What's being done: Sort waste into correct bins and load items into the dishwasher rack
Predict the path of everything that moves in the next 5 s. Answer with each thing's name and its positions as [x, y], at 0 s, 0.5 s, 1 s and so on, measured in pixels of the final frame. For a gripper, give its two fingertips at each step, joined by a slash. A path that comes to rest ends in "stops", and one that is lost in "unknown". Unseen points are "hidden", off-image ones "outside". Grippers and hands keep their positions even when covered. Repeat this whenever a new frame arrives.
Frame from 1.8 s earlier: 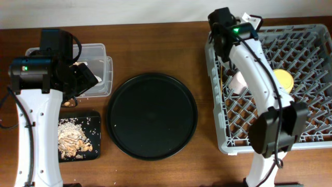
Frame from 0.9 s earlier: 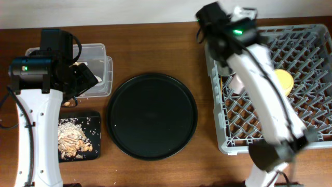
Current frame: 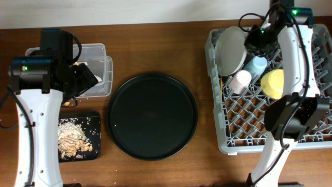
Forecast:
robot's right gripper: [247, 49]/[247, 49] [254, 45]/[254, 45] [254, 103]/[255, 103] [230, 135]/[258, 140] [223, 126]/[249, 130] [212, 126]/[232, 119] [221, 121]/[245, 110] [226, 114]/[251, 106] [235, 113]/[262, 111] stops

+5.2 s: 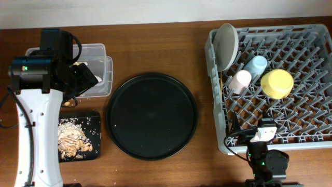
robot's left gripper: [61, 102]/[88, 82] [66, 112]/[95, 97] [90, 118]/[116, 109] [87, 129]/[114, 122] [88, 117]/[117, 118] [84, 120]/[113, 119] [79, 121]/[108, 119] [81, 121]/[110, 119] stops

